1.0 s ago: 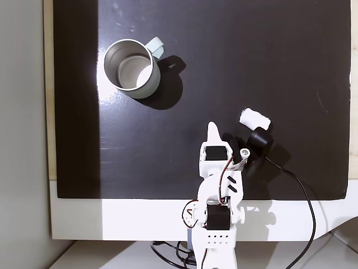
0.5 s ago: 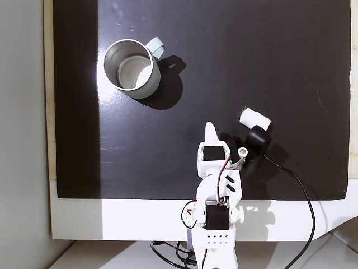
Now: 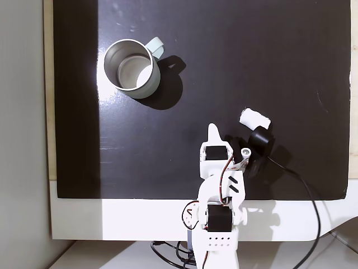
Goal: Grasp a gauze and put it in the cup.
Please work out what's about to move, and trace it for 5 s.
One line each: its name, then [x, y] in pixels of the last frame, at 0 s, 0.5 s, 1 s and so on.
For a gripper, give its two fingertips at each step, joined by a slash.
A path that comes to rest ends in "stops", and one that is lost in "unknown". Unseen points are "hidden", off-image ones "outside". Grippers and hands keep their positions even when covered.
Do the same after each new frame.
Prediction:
white gauze roll: [255, 120] [255, 120] [255, 120] [255, 120] [255, 120] [255, 121] [255, 127] [252, 128] [245, 109] hidden hidden
gripper: [215, 125]/[215, 125] [235, 127]/[236, 115] [259, 139]/[262, 112] [263, 137]/[266, 109] [263, 139]/[265, 113] [255, 136]/[256, 112] [252, 135]/[253, 127] [253, 138]/[253, 134] [252, 115]/[253, 110] [195, 81]/[195, 76] [128, 79]/[126, 74]

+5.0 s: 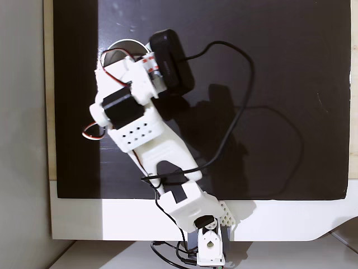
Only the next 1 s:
gripper: [128, 79]/[126, 74] [134, 66]/[133, 61] [133, 67]/[123, 32]

